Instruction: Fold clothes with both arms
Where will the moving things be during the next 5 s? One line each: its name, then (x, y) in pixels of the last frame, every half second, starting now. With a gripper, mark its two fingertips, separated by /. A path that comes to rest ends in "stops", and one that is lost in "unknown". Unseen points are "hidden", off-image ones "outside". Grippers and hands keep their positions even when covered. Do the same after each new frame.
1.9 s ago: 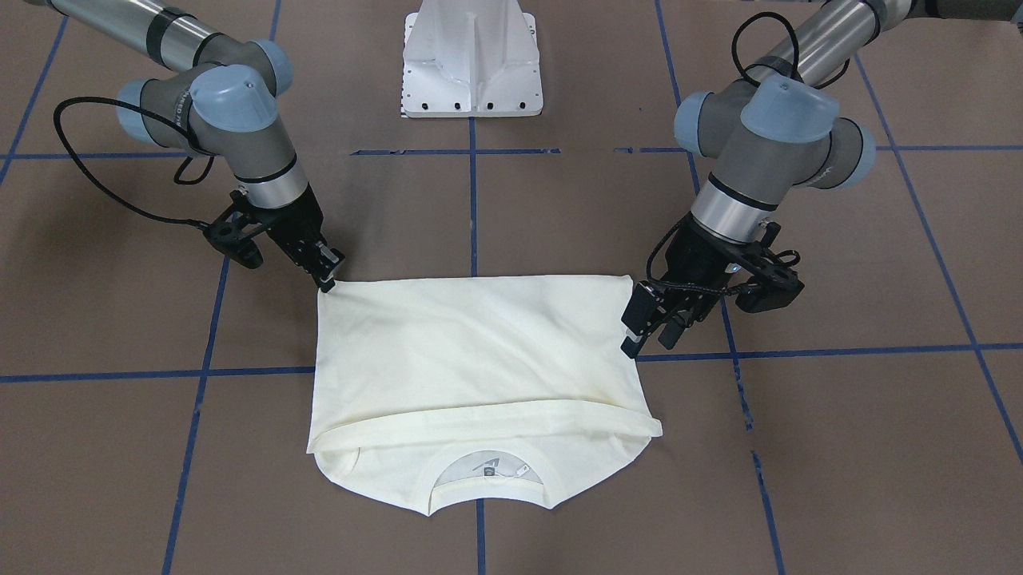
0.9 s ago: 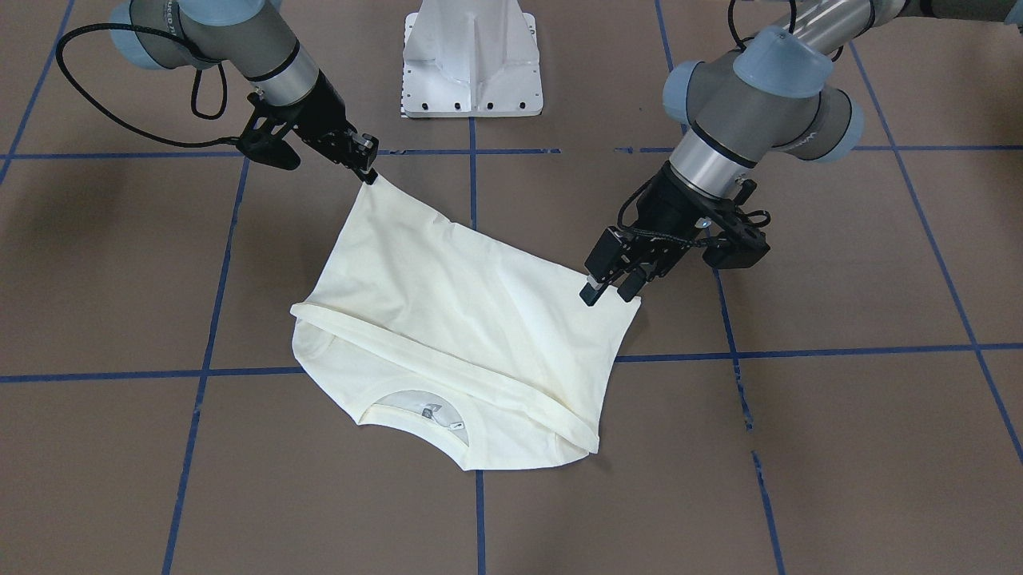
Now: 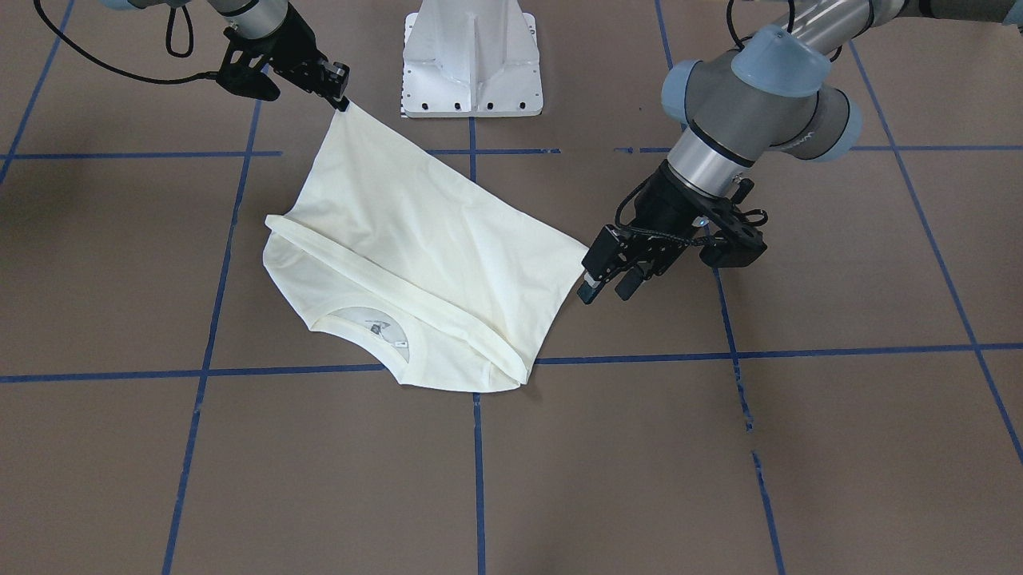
cream T-shirt: (416, 265) (398, 218) (397, 216) (397, 213) (396, 211) (396, 211) (396, 211) (428, 242) (454, 273) (468, 303) (470, 308)
robot's left gripper: (619, 297)/(584, 300) (600, 282)/(564, 285) (565, 225)/(528, 232) (558, 190)/(522, 203) (568, 187)/(534, 204) (571, 201)/(542, 216) (563, 214)/(557, 218) (576, 237)/(575, 238) (591, 349)/(590, 350) (567, 432)/(563, 434) (565, 370)/(528, 378)
robot's right gripper: (346, 111)/(345, 110) (337, 63)/(336, 63) (342, 57)/(329, 55) (333, 117)/(292, 107) (318, 169)/(274, 161) (320, 179)/(276, 171) (320, 179)/(276, 170) (321, 178)/(277, 170) (333, 175)/(289, 169) (358, 173)/(313, 169) (413, 194)/(365, 188)

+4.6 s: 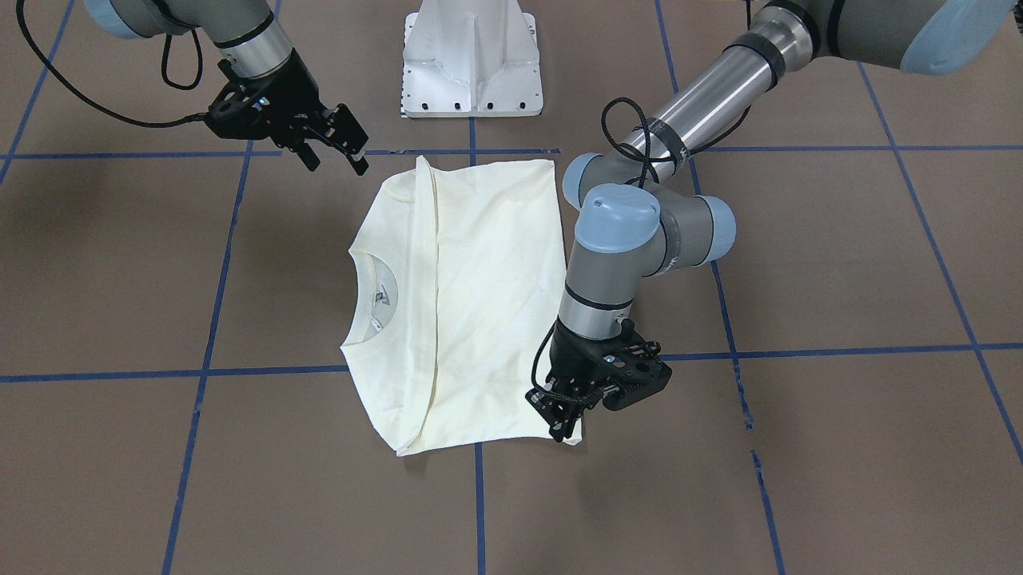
robot's left gripper: (563, 434)/(556, 437) (571, 358)/(534, 365) (587, 326)/(551, 329) (592, 315)/(556, 317) (591, 314)/(556, 316) (590, 312)/(554, 313) (587, 308)/(552, 309) (584, 303)/(549, 305) stops
robot's right gripper: (364, 174)/(320, 170) (422, 194)/(372, 188) (441, 197)/(387, 201) (449, 201)/(398, 208) (432, 199)/(383, 205) (435, 197)/(386, 202) (403, 198)/(353, 203) (349, 185)/(296, 190) (401, 186)/(349, 177) (433, 198)/(397, 181) (421, 198)/(389, 181)

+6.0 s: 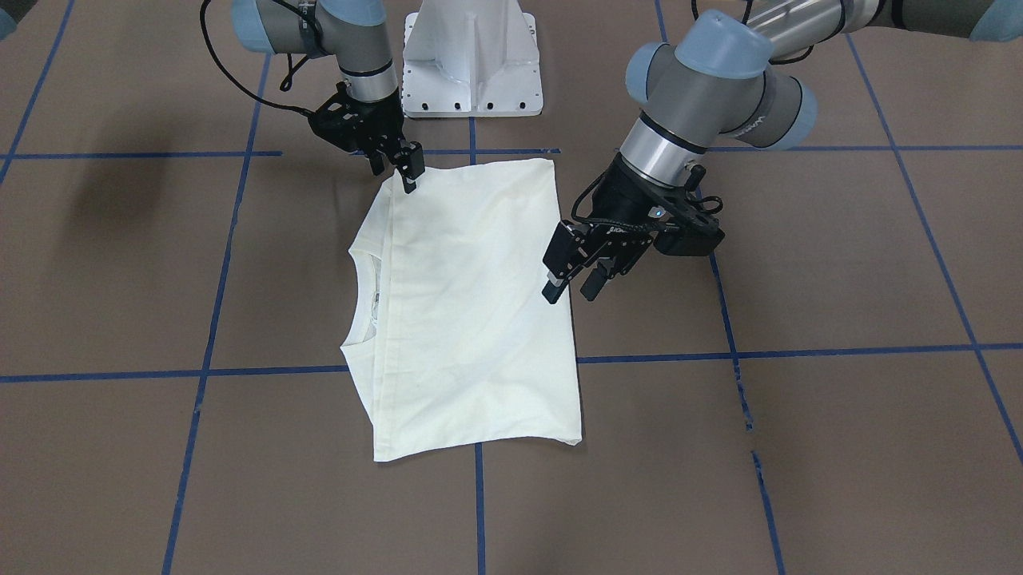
cream T-shirt: (470, 308) (470, 308) (470, 308) (470, 308) (469, 307) (469, 306) (468, 305) (468, 305) (468, 305) (470, 288) (472, 270)
robot's left gripper: (585, 298)/(549, 300) (585, 298)/(549, 300) (583, 294)/(549, 297) (563, 224)/(536, 232) (561, 176)/(536, 187) (563, 166)/(539, 177) (556, 157)/(534, 167) (554, 160)/(536, 168) (555, 165)/(539, 171) (544, 164)/(543, 164) (558, 129)/(557, 129)
robot's right gripper: (410, 192)/(381, 175) (403, 188)/(392, 182) (402, 179)/(401, 178) (398, 171)/(398, 171) (397, 170)/(397, 170) stops

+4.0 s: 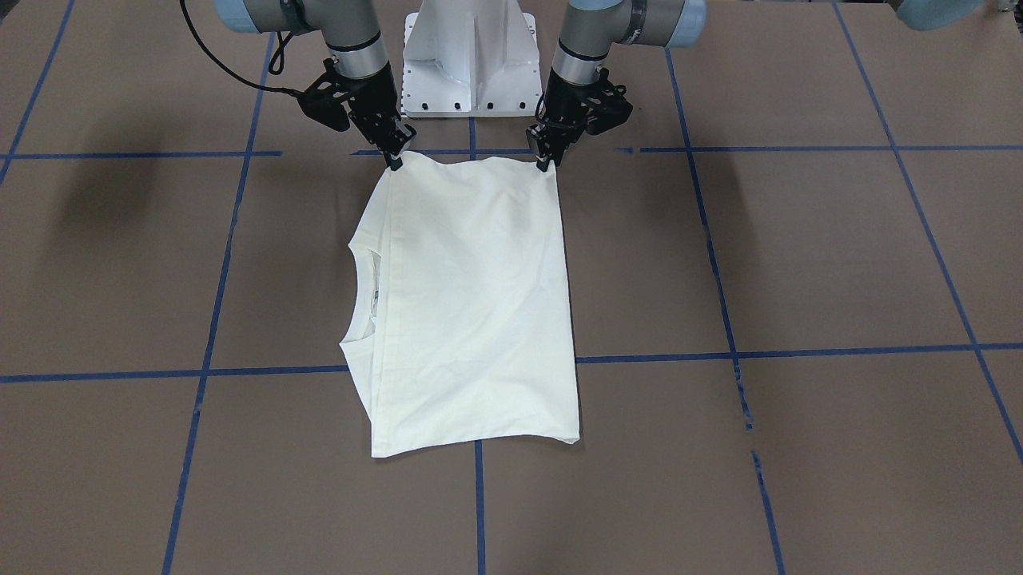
cream T-shirt: (468, 305) (470, 287) (472, 269) (472, 253) (466, 255) (464, 282) (466, 299) (470, 310) (474, 320) (473, 326) (471, 331)
robot's left gripper: (554, 165)/(539, 171) (544, 163)/(543, 164) (558, 129)/(557, 129) (546, 107)/(546, 108) (553, 138)/(552, 138) (547, 189)/(546, 190) (546, 252)/(545, 253) (559, 303)/(559, 303) (566, 336)/(565, 336) (592, 367)/(583, 369) (590, 352)/(555, 356)
robot's right gripper: (397, 169)/(396, 169) (396, 169)/(396, 169) (395, 162)/(394, 162) (401, 115)/(400, 115) (392, 136)/(391, 136) (379, 189)/(378, 189) (387, 257)/(386, 256) (388, 313)/(388, 312) (389, 339)/(388, 339) (385, 376)/(384, 375) (391, 407)/(360, 382)

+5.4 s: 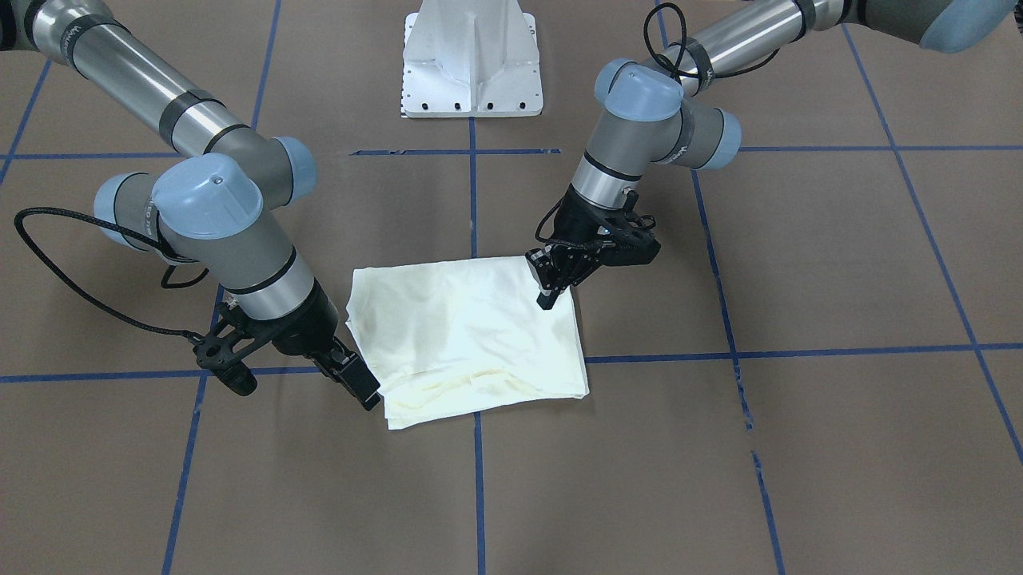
robot's left gripper: (544, 308)/(541, 308) (550, 304)/(550, 304) (559, 302)/(559, 302) (597, 284)/(596, 284) (731, 286)/(730, 286) (913, 273)/(913, 273) outside outside outside outside outside
robot's right gripper: (373, 404)/(335, 373) (369, 400)/(330, 370) (369, 399)/(330, 370) (331, 395)/(292, 367) (179, 384)/(133, 365) outside outside outside outside outside outside

